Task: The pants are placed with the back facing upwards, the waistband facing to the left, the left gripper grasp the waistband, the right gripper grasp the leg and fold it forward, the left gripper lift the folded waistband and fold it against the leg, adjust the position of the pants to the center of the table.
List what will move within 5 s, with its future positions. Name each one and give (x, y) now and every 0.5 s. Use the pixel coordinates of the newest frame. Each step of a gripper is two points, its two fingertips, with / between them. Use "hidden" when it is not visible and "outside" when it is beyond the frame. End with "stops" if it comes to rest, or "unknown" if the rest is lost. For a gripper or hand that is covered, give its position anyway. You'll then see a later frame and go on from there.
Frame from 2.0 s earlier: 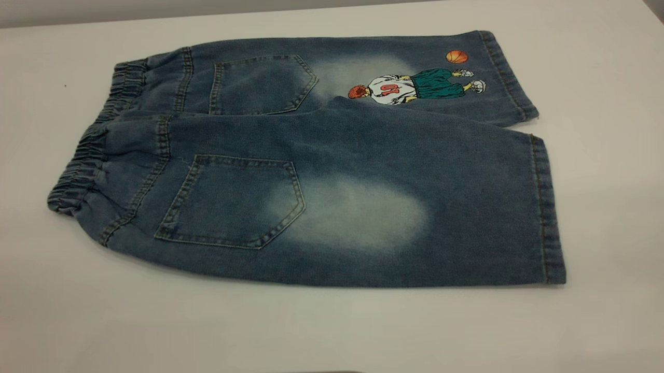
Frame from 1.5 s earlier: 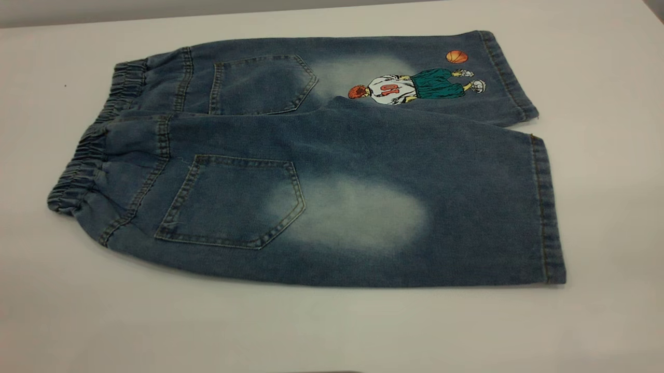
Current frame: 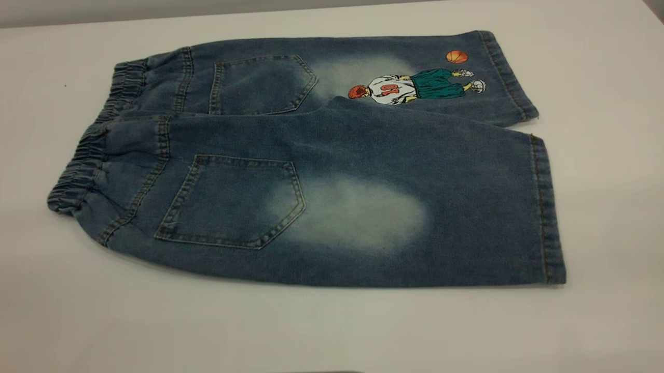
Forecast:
left gripper: outside outside outside (56, 155)/(0, 164) (88, 194)/(24, 205) (97, 205)/(44, 214) (100, 194)/(89, 197) (118, 140)/(110, 143) stops
right gripper: outside outside outside outside outside outside outside outside (620, 78)/(660, 61) (567, 128)/(642, 103) (525, 241)/(594, 212)

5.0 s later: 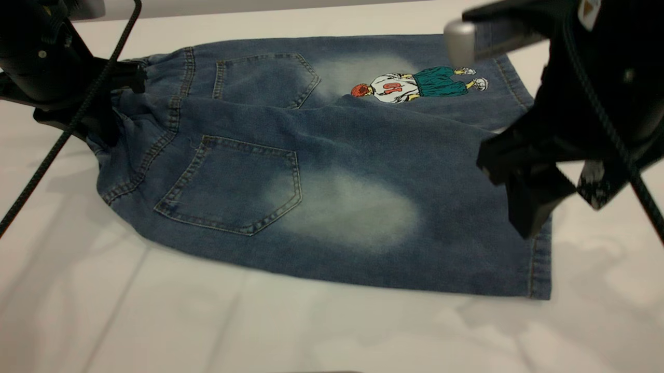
blue denim shorts: (325, 159) (325, 159) (325, 159) (324, 156) (317, 141) (319, 110) (327, 80) (326, 76) (322, 77) (320, 70) (320, 80)
left gripper: (116, 144)/(108, 147) (116, 144)/(108, 147) (116, 144)/(108, 147) (117, 139)/(108, 142) (119, 114)/(111, 117) (132, 58)/(124, 62) (144, 11)/(136, 14) (157, 28)/(148, 32) (168, 51)/(160, 56) (174, 35)/(165, 41) (168, 36)/(146, 42)
right gripper: (526, 237)/(596, 208) (518, 287)/(581, 259) (508, 312)/(564, 282) (506, 301)/(528, 281) (495, 235)/(512, 222) (505, 126)/(516, 118) (534, 40)/(544, 36) (525, 23)/(535, 19) (506, 25)/(515, 20) (511, 23)/(523, 19) (502, 16)/(530, 13)

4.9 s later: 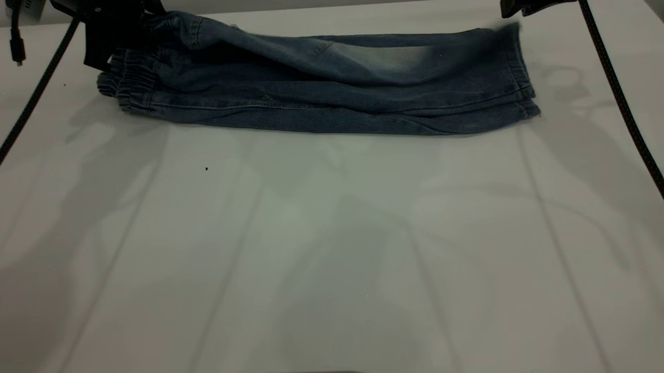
blue denim shorts: (320, 80) (320, 82) (320, 82) (320, 82) (320, 82) (325, 81) (327, 81) (327, 81) (330, 81) (341, 78) (353, 76)
left gripper: (172, 40)/(163, 46) (154, 23)/(96, 31) (124, 35)/(71, 39) (94, 45)/(47, 44) (109, 72)/(63, 71) (130, 75)/(88, 80) (142, 61)/(103, 75) (139, 45)/(98, 52) (163, 75)/(128, 79) (174, 68)/(150, 72) (184, 61)/(172, 65)
right gripper: (505, 17)/(526, 15) (491, 16)/(540, 11) (469, 43)/(518, 34) (436, 69)/(485, 57) (384, 89)/(434, 77) (374, 93)/(423, 82) (373, 93)/(422, 81) (372, 93)/(422, 81) (371, 93)/(421, 82) (341, 91)/(389, 80) (311, 90)/(357, 79)

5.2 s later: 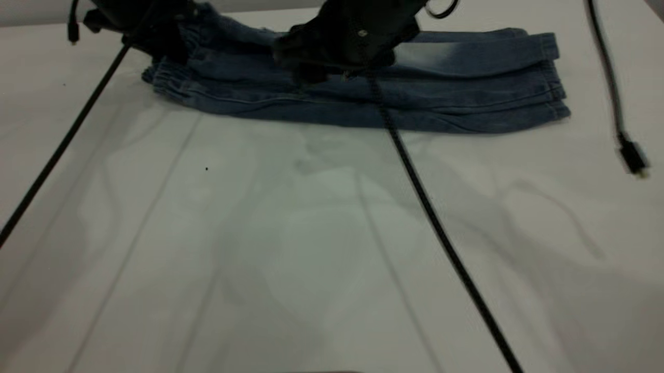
blue denim shorts: (357, 76) (360, 76) (362, 75) (361, 72) (361, 70) (358, 66) (352, 62) (343, 69) (334, 79) (342, 78) (353, 77)
left gripper: (188, 59)/(179, 63) (189, 59)/(181, 63) (191, 62)/(183, 65) (191, 44)/(183, 47) (192, 45)/(184, 48) (194, 47)/(186, 50) outside outside outside outside outside
right gripper: (302, 89)/(347, 79) (285, 82)/(329, 72) (304, 26)/(346, 18) (319, 84)/(358, 80) (302, 69)/(338, 67) (319, 62)/(350, 58) (326, 83)/(359, 71) (303, 94)/(337, 83) (279, 94)/(312, 84) (384, 46)/(418, 35) (417, 94)/(451, 81)

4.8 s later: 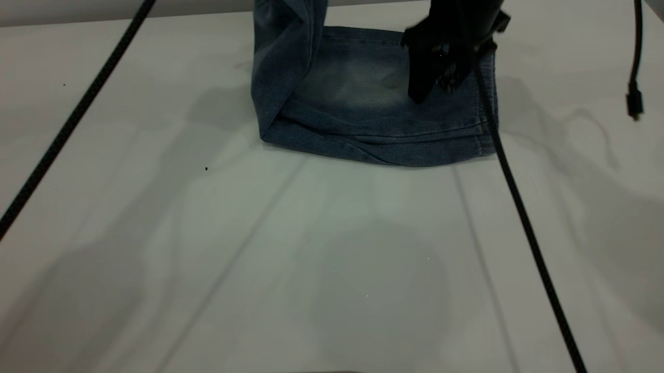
blue denim shorts: (351, 78) (358, 77) (376, 80) (404, 86) (431, 92) (447, 97) (450, 99) (441, 105) (422, 116) (417, 119) (417, 119)
left gripper: outside outside outside outside outside outside (395, 119)/(379, 99) (384, 136)/(364, 111) (361, 142)/(339, 109) outside outside
right gripper: (416, 103)/(449, 91) (420, 75)/(454, 61) outside outside outside outside outside outside outside outside outside

